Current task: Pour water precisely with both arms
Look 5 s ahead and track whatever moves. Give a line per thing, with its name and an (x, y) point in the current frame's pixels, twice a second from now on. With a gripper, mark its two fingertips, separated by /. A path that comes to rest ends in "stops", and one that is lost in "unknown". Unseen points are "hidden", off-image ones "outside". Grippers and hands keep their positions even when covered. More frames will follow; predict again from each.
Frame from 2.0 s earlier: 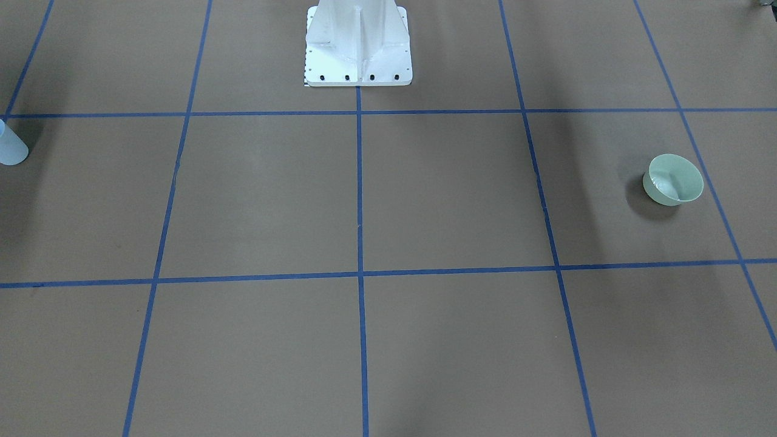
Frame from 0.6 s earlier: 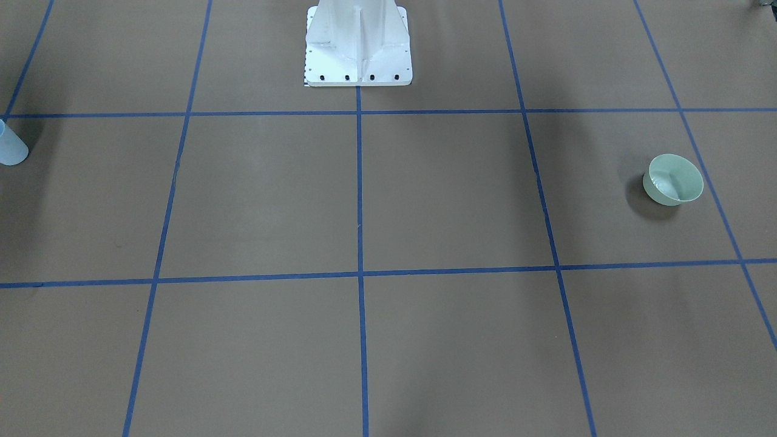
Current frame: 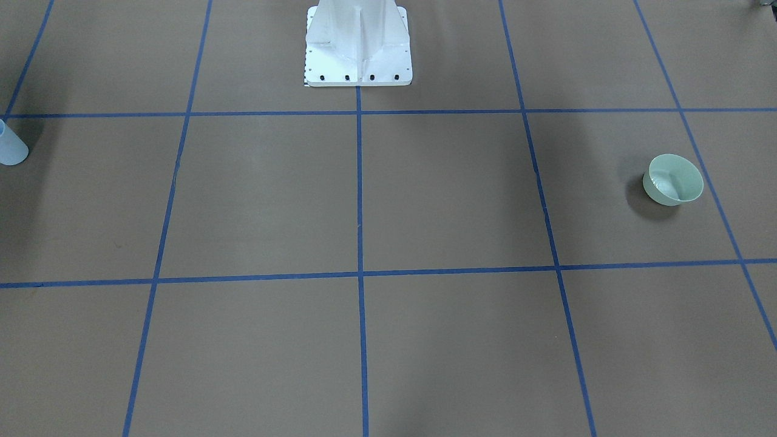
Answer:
pale green bowl: (673, 180) (673, 180) (673, 180) (673, 180) (673, 180) (664, 181) (650, 183) (596, 183) (502, 183) (406, 183) (368, 183)
robot's left gripper: outside outside (776, 191)/(732, 173) (739, 204)/(699, 189) (723, 204)/(690, 190) (697, 200)/(696, 199) (679, 195)/(678, 195) (627, 196)/(626, 195) (531, 209)/(530, 209) (427, 200)/(426, 199) (391, 189)/(390, 188)

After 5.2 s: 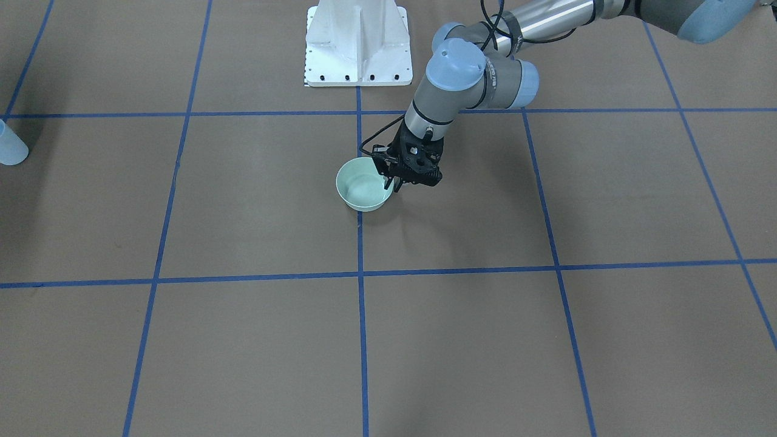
robot's left gripper: (392, 190)/(387, 188) (411, 186)/(375, 175) (481, 165)/(438, 149) (632, 184)/(585, 163) outside/(759, 180) outside stops

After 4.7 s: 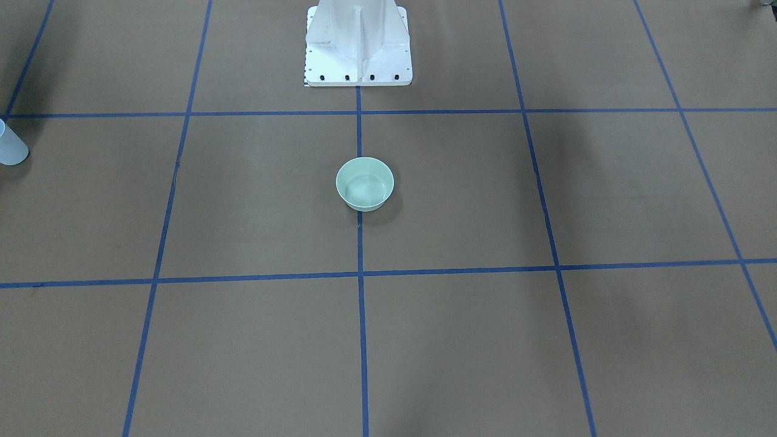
light blue cup: (4, 142) (4, 142) (5, 146) (7, 152) (9, 159) (29, 185) (49, 212) (115, 211) (194, 203) (244, 192) (267, 179)
robot's right gripper: outside outside outside outside outside outside (3, 207)/(1, 208) (92, 230)/(90, 231) (182, 204)/(180, 205) (231, 178)/(230, 178) (258, 158)/(256, 158)

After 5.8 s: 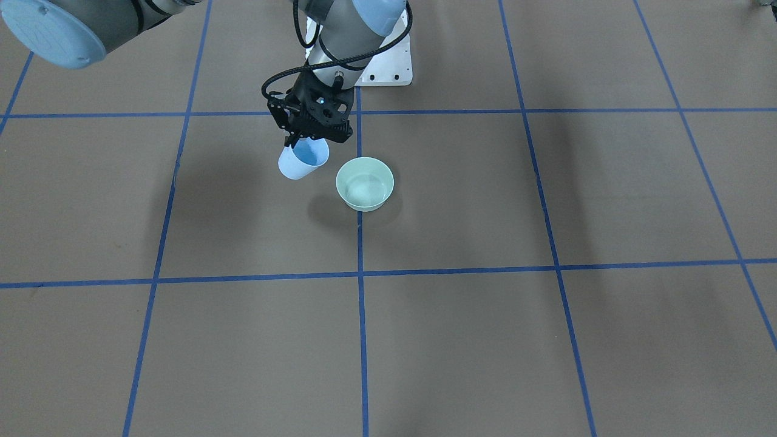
light blue cup: (303, 158) (312, 158) (320, 159) (326, 155) (331, 149) (332, 149) (330, 149) stops
robot's right gripper: (293, 144)/(291, 144) (311, 147)/(310, 146) (314, 146)/(313, 145) (322, 139)/(321, 139) (329, 136)/(328, 135) (331, 137)/(330, 136) (332, 137)/(331, 136) (330, 137)/(329, 137) stops

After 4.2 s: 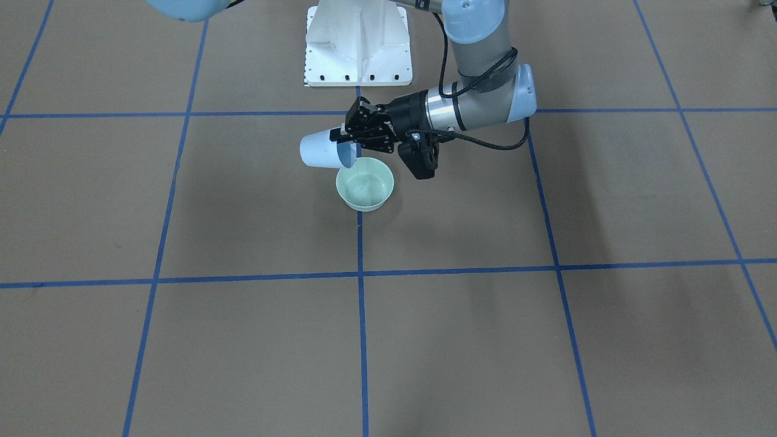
light blue cup: (328, 149) (327, 153) (332, 152) (341, 148) (342, 151) (333, 159) (288, 181) (242, 204) (198, 224) (167, 220) (137, 216)
robot's right gripper: (330, 138)/(329, 137) (331, 141)/(330, 141) (328, 143)/(328, 142) (340, 138)/(339, 137) (351, 133)/(350, 132) (321, 147)/(320, 146) (257, 151)/(255, 151) (215, 192)/(213, 191) (175, 219)/(173, 219) (123, 215)/(121, 215) (98, 201)/(96, 202)

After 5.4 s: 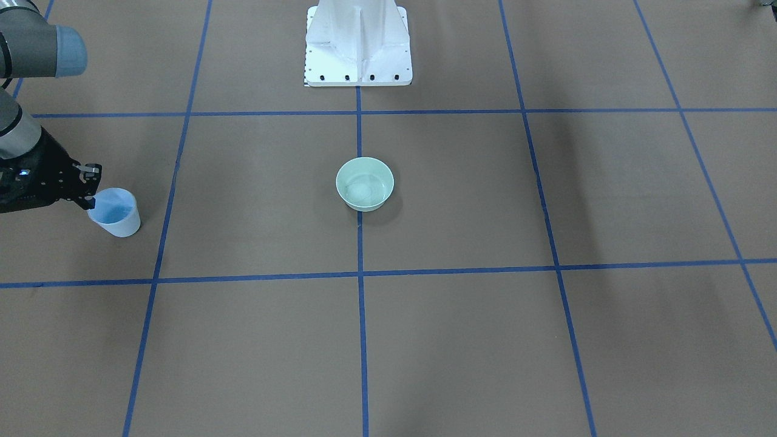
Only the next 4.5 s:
robot's left gripper: outside outside outside outside outside/(758, 173) (704, 197)/(659, 179) (568, 195)/(527, 184) (470, 176)/(430, 170) (428, 158)/(388, 153) (406, 163)/(371, 159)
robot's right gripper: (93, 205)/(90, 206) (94, 208)/(87, 209) (89, 210)/(60, 216) (35, 221)/outside outside outside outside outside stops

